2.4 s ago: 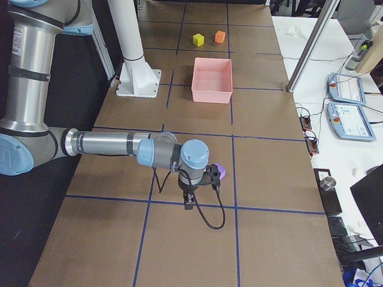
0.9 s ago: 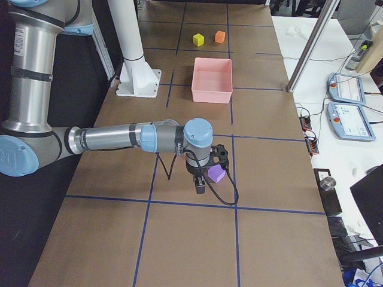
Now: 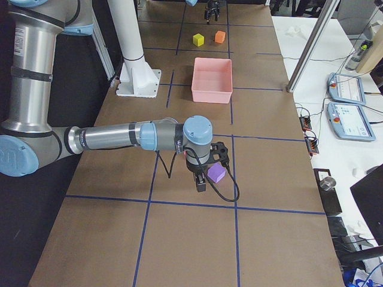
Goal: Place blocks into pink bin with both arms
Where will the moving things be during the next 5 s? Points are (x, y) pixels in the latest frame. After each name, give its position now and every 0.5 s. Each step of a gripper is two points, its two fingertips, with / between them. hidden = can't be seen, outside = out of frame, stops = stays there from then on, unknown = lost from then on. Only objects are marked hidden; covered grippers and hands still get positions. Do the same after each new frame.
yellow block: (198, 39) (198, 39) (198, 39) (198, 39) (198, 41) (202, 46) (206, 52) (209, 60) (210, 72) stops
robot's left gripper: (214, 25)/(206, 29) (206, 35)/(198, 39) (202, 38)/(195, 40) (200, 40)/(192, 43) (200, 42)/(194, 44) (204, 43)/(200, 45) (211, 49)/(208, 51) (209, 60)/(206, 64) (208, 62)/(204, 68) stops
robot's right gripper: (194, 168)/(200, 188) (194, 168)/(199, 188) (194, 169)/(198, 189) (193, 169)/(198, 189) (193, 169)/(198, 189) (194, 165)/(200, 185) (199, 158)/(207, 177) (201, 154)/(212, 170) (203, 163)/(215, 178) (210, 164)/(222, 177) (211, 166)/(223, 178)

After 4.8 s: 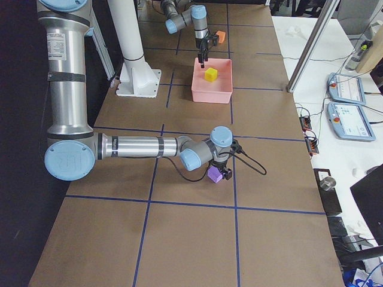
purple block: (215, 173) (215, 173) (217, 170) (223, 157) (224, 127) (224, 95) (211, 75) (208, 79) (206, 82) stops
robot's left gripper: (207, 62)/(204, 69) (207, 62)/(203, 69) (207, 61)/(203, 68) (211, 53)/(205, 59) (221, 40)/(213, 45) (227, 27)/(218, 32) (227, 23)/(218, 27) (227, 26)/(219, 30) (228, 31)/(223, 36) (225, 34)/(221, 39) (220, 37)/(216, 41)
robot's right gripper: (211, 165)/(224, 177) (209, 167)/(221, 179) (212, 167)/(219, 175) (219, 150)/(223, 159) (223, 118)/(224, 127) (222, 88)/(221, 96) (212, 72)/(209, 78) (209, 67)/(203, 77) (208, 68)/(203, 77) stops

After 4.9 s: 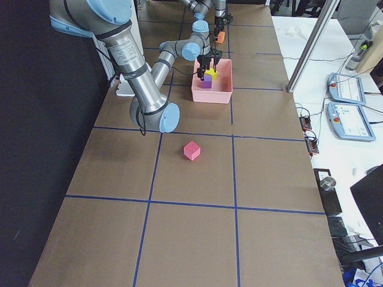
orange block: (220, 37) (222, 36) (225, 35) (224, 40) (220, 51) (214, 70) (208, 88) stops
robot's left gripper: (220, 37)/(216, 41) (220, 40)/(217, 42) (224, 37)/(221, 40) (226, 39)/(224, 41) (219, 53)/(218, 56) (218, 58)/(216, 65) (218, 58)/(216, 66) stops
robot's right gripper: (208, 70)/(202, 80) (208, 70)/(203, 80) (209, 74)/(207, 85) (212, 89)/(214, 101) (210, 107)/(216, 120) (203, 126)/(210, 139) (192, 136)/(202, 148) (185, 139)/(195, 150) (184, 143)/(195, 153) (186, 147)/(196, 157) (189, 148)/(196, 156)

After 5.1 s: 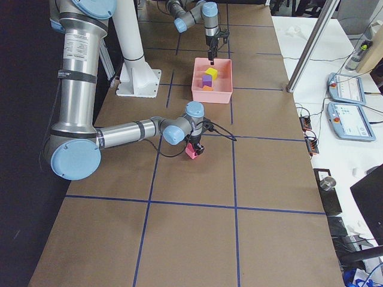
pinkish-red block: (193, 149) (200, 123) (207, 96) (214, 78) (219, 82) (223, 86) stops
robot's left gripper: (216, 58)/(213, 65) (221, 49)/(215, 55) (228, 33)/(220, 38) (227, 19)/(220, 23) (219, 11)/(214, 16) (214, 3)/(211, 8) outside/(205, 1) outside outside outside outside
robot's right gripper: (189, 147)/(196, 154) (195, 126)/(199, 135) (207, 93)/(208, 101) (213, 71)/(212, 78) (218, 63)/(216, 72) (227, 73)/(227, 83) (238, 91)/(241, 103) (240, 119)/(246, 133) (214, 161)/(221, 178) (188, 180)/(190, 201) (184, 181)/(185, 203)

